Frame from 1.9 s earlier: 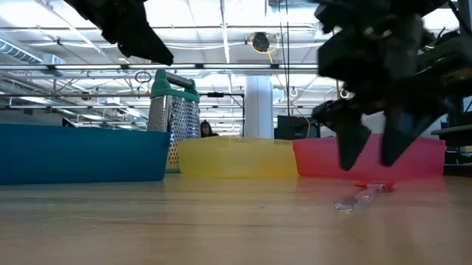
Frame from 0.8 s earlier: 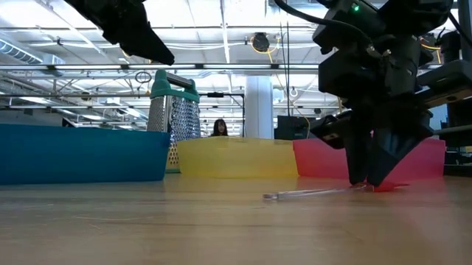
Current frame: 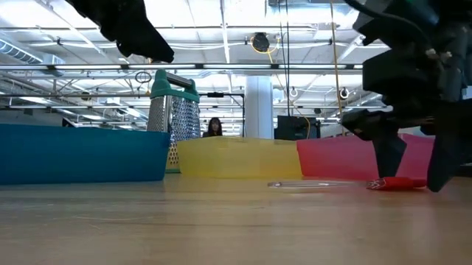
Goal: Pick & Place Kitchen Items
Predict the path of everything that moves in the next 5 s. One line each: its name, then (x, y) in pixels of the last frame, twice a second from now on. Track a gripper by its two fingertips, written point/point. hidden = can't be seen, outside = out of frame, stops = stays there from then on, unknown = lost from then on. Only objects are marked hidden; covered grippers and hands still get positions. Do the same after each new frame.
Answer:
red spatula with clear handle: (350, 184) (361, 185) (345, 160) (338, 183) (334, 193) (320, 189) (295, 183) (284, 173) (268, 147) (252, 120) (258, 134)
robot's right gripper: (426, 199)/(385, 193) (428, 222)/(402, 214) (390, 205)/(387, 204) (368, 178)/(366, 178) (361, 163)/(352, 161) (373, 196)/(338, 188) (369, 207)/(347, 203) (350, 197)/(347, 196) (318, 155)/(318, 155) (272, 103)/(272, 103) (291, 135)/(290, 135)

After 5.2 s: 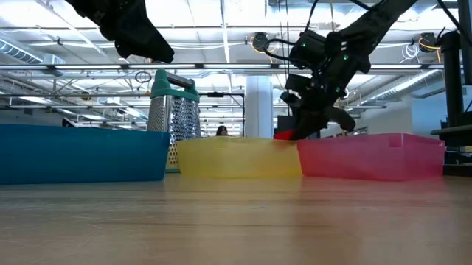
robot's left gripper: (174, 59)/(174, 54) (174, 59)/(174, 55) (173, 60)/(173, 55) (175, 57)/(175, 53) (187, 40)/(186, 36) (196, 37)/(197, 33) (198, 38)/(201, 32) stops
robot's right gripper: (288, 144)/(287, 143) (281, 141)/(279, 139) (280, 122)/(276, 119) (342, 105)/(337, 112) outside outside outside outside outside outside outside

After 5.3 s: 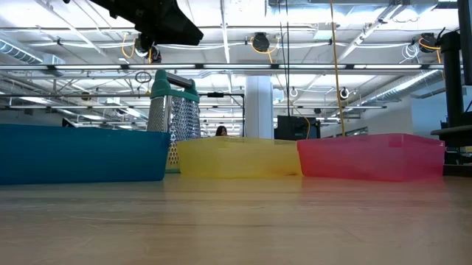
robot's left gripper: (200, 41)/(203, 36) (198, 47)/(201, 42) (198, 48)/(200, 43) (195, 52)/(198, 47) (195, 52)/(198, 47) (195, 52)/(198, 47) (196, 50)/(199, 45) stops

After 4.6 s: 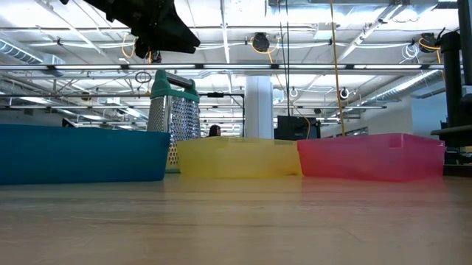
yellow spatula with clear handle: hidden hidden hidden hidden hidden hidden hidden hidden hidden (462, 152) (433, 179)
robot's left gripper: (196, 49)/(200, 43) (198, 46)/(201, 40) (203, 35)/(206, 29) (201, 40)/(204, 34) (203, 37)/(205, 31) (203, 39)/(206, 34) (203, 45)/(206, 40) (201, 50)/(205, 46) (201, 51)/(205, 47) stops
robot's right gripper: outside outside outside outside outside outside outside outside outside (458, 145)/(456, 145) (397, 163)/(397, 163)

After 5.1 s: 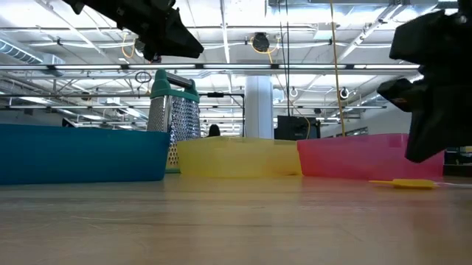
yellow spatula with clear handle: (429, 184) (429, 184) (428, 181) (426, 175) (409, 138) (321, 71) (277, 101) hidden hidden hidden hidden
robot's left gripper: (200, 54)/(203, 50) (200, 55)/(203, 49) (200, 54)/(204, 49) (200, 54)/(204, 48) (200, 53)/(204, 48) (200, 53)/(203, 48) (202, 51)/(204, 46) (199, 53)/(201, 47) (197, 52)/(199, 46) (191, 38)/(193, 31) (156, 16)/(156, 12)
robot's right gripper: (408, 165)/(407, 165) (445, 182)/(418, 177) (422, 213)/(395, 194) (410, 211)/(404, 207) (366, 145)/(364, 144) (291, 74)/(290, 72) (246, 91)/(246, 89) (222, 127)/(222, 125) (226, 137)/(227, 134) (224, 120)/(224, 116) (263, 50)/(261, 52)

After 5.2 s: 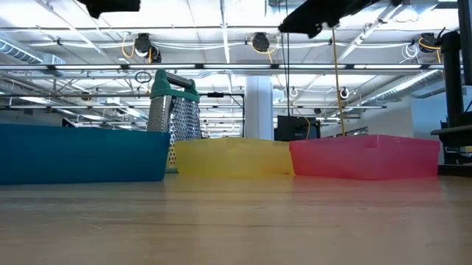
robot's left gripper: (143, 8)/(143, 4) (119, 24)/(118, 21) (118, 52)/(117, 49) (121, 69)/(120, 68) (116, 63)/(111, 62) (112, 76)/(104, 74) (112, 80)/(104, 79) stops
robot's right gripper: (281, 26)/(278, 32) (327, 8)/(321, 17) (350, 46)/(343, 52) (366, 69)/(359, 73) (368, 90)/(361, 94) (367, 95)/(361, 98) (366, 98)/(360, 101) (364, 88)/(358, 91) stops

